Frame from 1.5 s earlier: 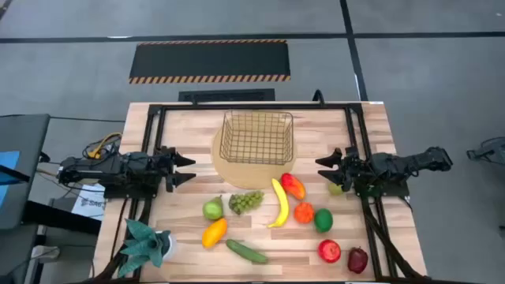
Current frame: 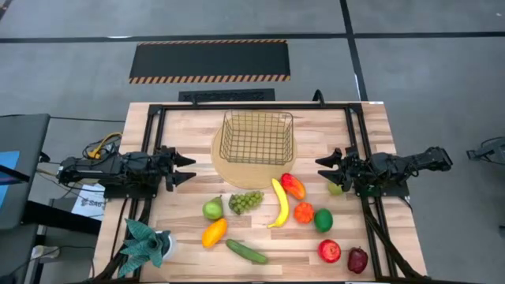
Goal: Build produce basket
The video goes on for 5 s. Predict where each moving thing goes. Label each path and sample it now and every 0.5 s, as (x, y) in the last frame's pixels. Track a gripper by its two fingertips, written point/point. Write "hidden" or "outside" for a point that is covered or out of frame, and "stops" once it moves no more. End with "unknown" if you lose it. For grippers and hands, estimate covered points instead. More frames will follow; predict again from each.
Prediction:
robot's left gripper: (194, 161)/(195, 171) (187, 146)/(192, 150) (185, 144)/(189, 144) (184, 140)/(186, 138) stops
robot's right gripper: (318, 172)/(315, 161) (318, 171)/(316, 160) (321, 152)/(320, 146) (327, 136)/(327, 136) (332, 124)/(341, 118) (328, 161)/(341, 151) (337, 182)/(354, 172) (330, 187)/(348, 181) (330, 188)/(345, 184) (321, 178)/(333, 175) (294, 125)/(304, 122)

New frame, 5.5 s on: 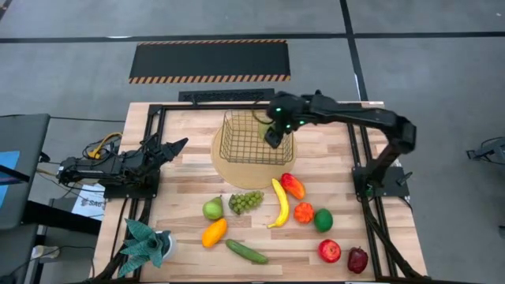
green pear: (268, 130) (272, 145) (273, 149) stops
small orange pumpkin: (304, 212) (304, 212) (304, 212) (304, 212) (304, 212) (305, 212) (306, 213) (306, 210) (302, 197) (280, 149) (273, 135)
dark green lime: (323, 220) (323, 220) (323, 220) (323, 220) (323, 220) (330, 225) (339, 232) (346, 236) stops
robot's right gripper: (265, 138)/(272, 129) (271, 152)/(273, 141) (272, 156)/(275, 141) (286, 153)/(296, 137) (294, 190)/(304, 175) (299, 210)/(310, 195) (300, 217)/(311, 202) (300, 216)/(308, 205) (301, 205)/(309, 194) (273, 145)/(281, 138) (262, 127)/(271, 121)

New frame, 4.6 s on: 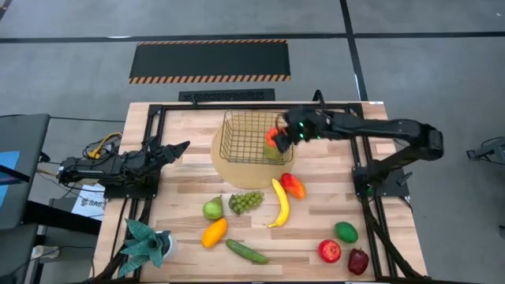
dark green lime: (346, 232) (346, 232) (346, 233) (347, 234) (347, 235) (347, 234) (346, 234) (346, 232) (343, 226) (339, 226) (340, 220)
robot's right gripper: (271, 137)/(279, 131) (262, 127)/(271, 120) (267, 133)/(275, 124) (267, 133)/(278, 121) (265, 130)/(276, 118) (300, 163)/(312, 149) (341, 227)/(357, 217) (343, 244)/(359, 235) (341, 235)/(356, 228) (339, 236)/(356, 231) (331, 224)/(352, 221)

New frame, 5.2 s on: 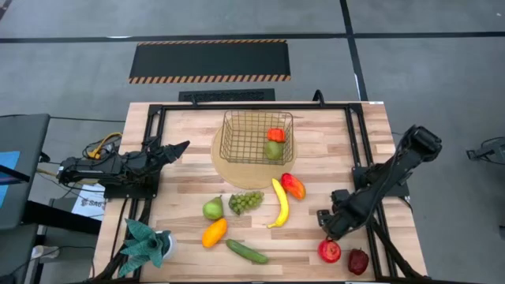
dark green lime: hidden (342, 238) (343, 237) hidden hidden hidden (335, 226) (317, 191) (288, 133) (264, 128) (256, 132)
robot's right gripper: (330, 223)/(351, 221) (328, 228)/(348, 227) (334, 221)/(347, 219) (326, 223)/(343, 221) (341, 241)/(363, 238) (333, 239)/(354, 236) (328, 230)/(344, 228) (311, 199)/(326, 197) (272, 135)/(285, 131) (249, 133)/(256, 121) (252, 141)/(256, 127)

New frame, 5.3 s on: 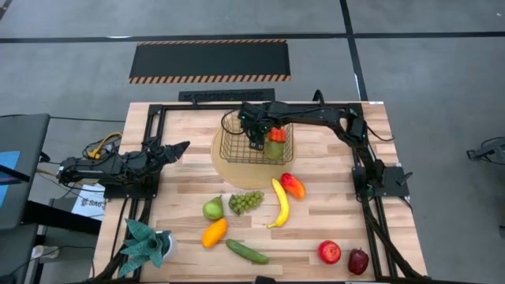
robot's right gripper: (253, 139)/(257, 125) (253, 140)/(257, 124) (254, 140)/(258, 124) (255, 140)/(258, 123) (261, 143)/(267, 127) (294, 177)/(306, 161) (332, 240)/(350, 228) (327, 260)/(343, 246) (325, 261)/(340, 247) (323, 257)/(337, 245) (321, 241)/(333, 229)

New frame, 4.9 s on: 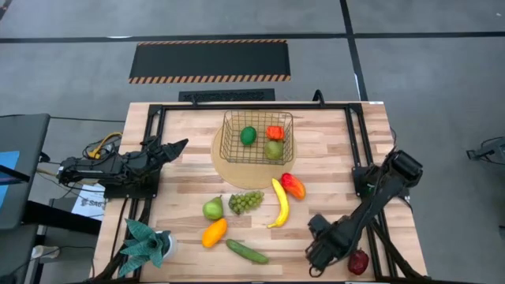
bright red apple: hidden (304, 195) (273, 154) (260, 140) (257, 145) (257, 148) stops
robot's right gripper: (323, 246)/(335, 235) (303, 201)/(313, 189) (269, 153)/(276, 140) (254, 146)/(260, 134) (254, 153)/(260, 140) (255, 155)/(262, 141) (254, 155)/(261, 140) (282, 171)/(292, 156) (331, 242)/(349, 230) (348, 270)/(370, 266) (348, 272)/(370, 268)

